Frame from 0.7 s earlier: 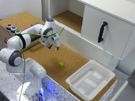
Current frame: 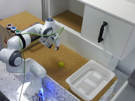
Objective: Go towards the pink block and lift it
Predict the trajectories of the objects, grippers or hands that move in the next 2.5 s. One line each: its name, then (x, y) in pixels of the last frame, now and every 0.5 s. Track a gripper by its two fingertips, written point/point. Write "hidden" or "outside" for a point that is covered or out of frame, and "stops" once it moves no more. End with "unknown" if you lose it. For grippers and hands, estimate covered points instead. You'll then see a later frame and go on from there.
gripper: (56, 47)/(51, 43) (54, 39)/(48, 35) (44, 28)/(37, 25) (37, 21)/(30, 19) (36, 21)/(29, 19) (37, 23)/(31, 21)

